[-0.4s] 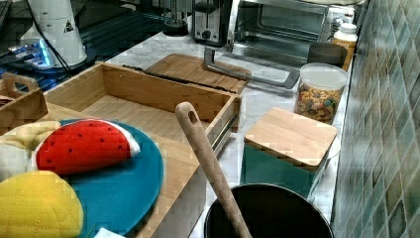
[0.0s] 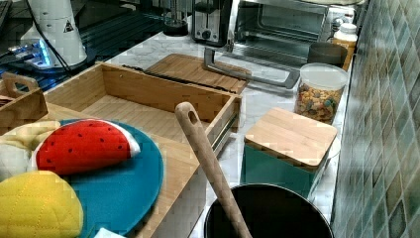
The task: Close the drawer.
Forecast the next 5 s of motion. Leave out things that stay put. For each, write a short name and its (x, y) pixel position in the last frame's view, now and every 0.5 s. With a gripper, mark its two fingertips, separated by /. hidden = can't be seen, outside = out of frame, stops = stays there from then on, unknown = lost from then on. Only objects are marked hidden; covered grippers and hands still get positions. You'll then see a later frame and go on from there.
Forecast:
wooden drawer with black handle: (148, 110) (148, 110) (148, 110) (148, 110) (148, 110) (141, 117) (128, 127) (115, 138) (98, 152) (85, 164) (85, 164)
black robot gripper: outside outside outside (198, 69)/(202, 69) (194, 80)/(198, 80) (185, 90)/(189, 91) (174, 99)/(178, 100) (162, 109)/(167, 110) (146, 122)/(152, 123) (133, 133)/(139, 134) (133, 133)/(139, 134)

